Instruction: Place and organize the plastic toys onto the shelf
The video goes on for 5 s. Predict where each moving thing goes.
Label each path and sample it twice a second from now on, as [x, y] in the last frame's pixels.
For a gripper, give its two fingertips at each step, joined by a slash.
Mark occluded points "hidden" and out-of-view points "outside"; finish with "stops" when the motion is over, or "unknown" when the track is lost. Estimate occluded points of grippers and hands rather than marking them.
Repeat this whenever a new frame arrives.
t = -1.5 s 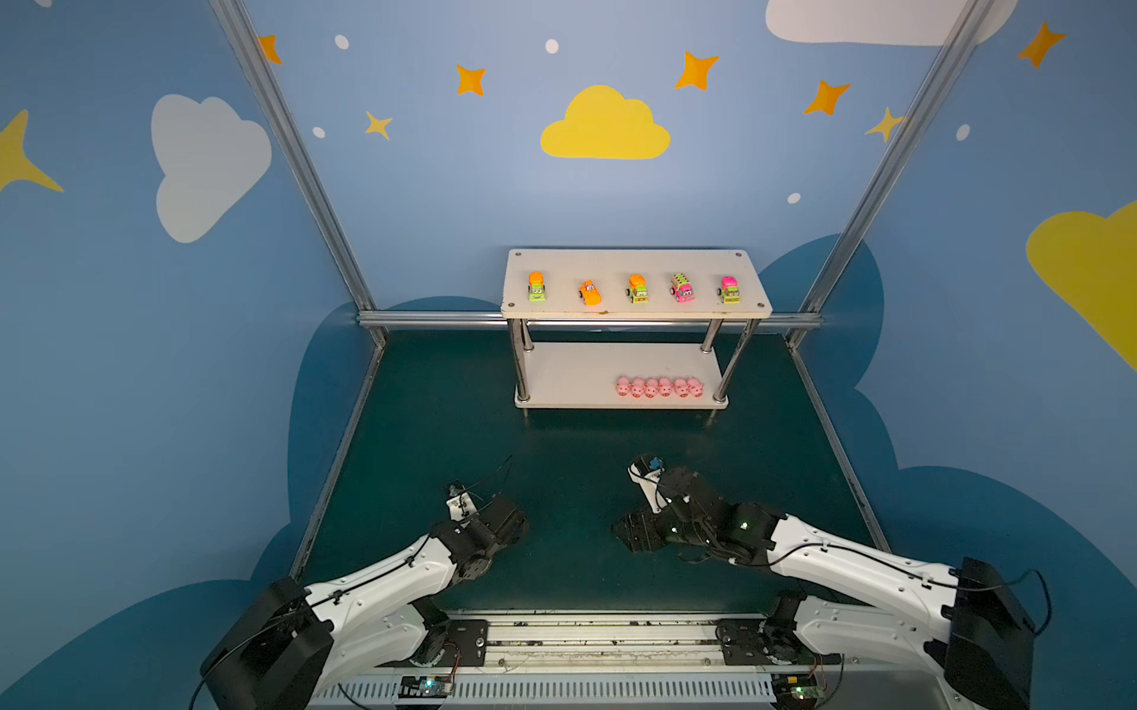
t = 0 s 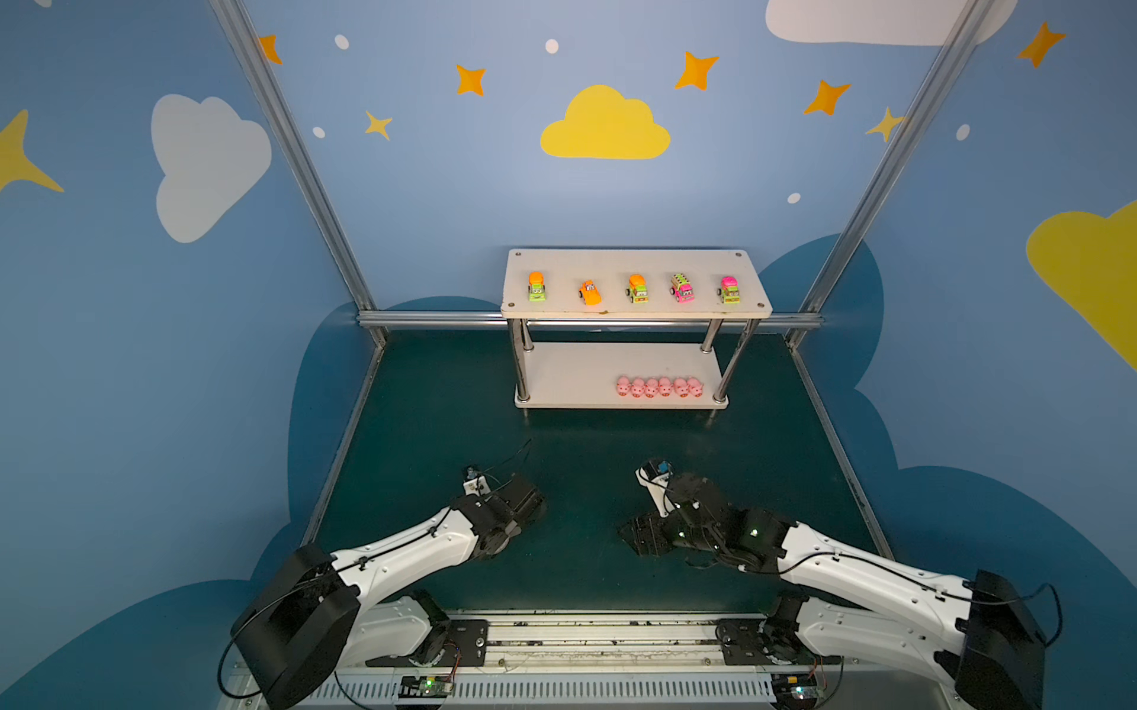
left gripper: [529, 506]/[540, 515] [556, 486]/[567, 494] [576, 470]/[586, 479] [588, 445]/[599, 452] [597, 415]/[610, 420] [597, 406]/[612, 410] [599, 396]/[613, 400] [599, 390]/[613, 393] stops
right gripper: [634, 552]/[620, 531] [641, 549]/[628, 527] [652, 546]/[640, 524] [667, 540]/[654, 517] [678, 534]/[665, 509] [681, 532]/[669, 507] [687, 529]/[675, 503] [694, 527]/[683, 500] [697, 525]/[687, 498] stops

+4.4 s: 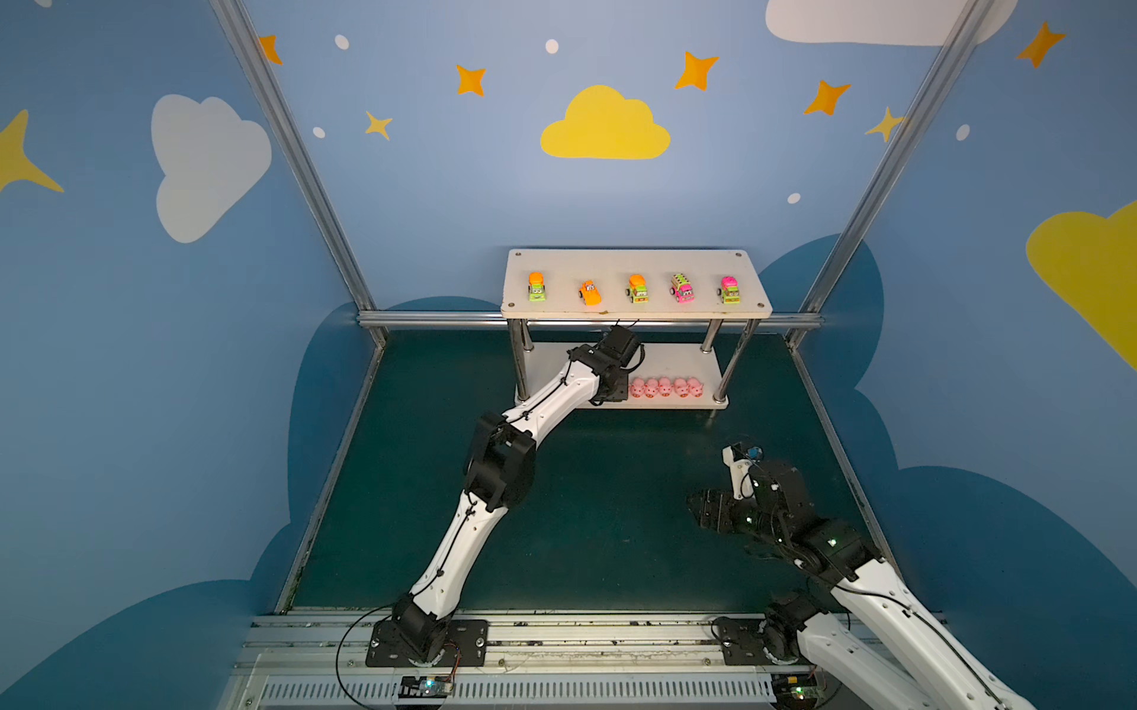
left gripper: [599, 387]/[615, 390] [599, 387]/[615, 390] [597, 391]/[619, 396] [598, 410]/[623, 415] [530, 450]/[559, 462] [459, 465]/[491, 480] [443, 452]/[468, 468] [450, 442]/[468, 460] [462, 436]/[475, 455] stops
right gripper: [698, 524]/[689, 497] [702, 524]/[693, 495] [705, 522]/[697, 495] [715, 523]/[706, 494] [718, 493]/[717, 464] [724, 477]/[727, 452] [730, 474]/[732, 451] [729, 470]/[730, 447] [724, 465]/[724, 444] stops

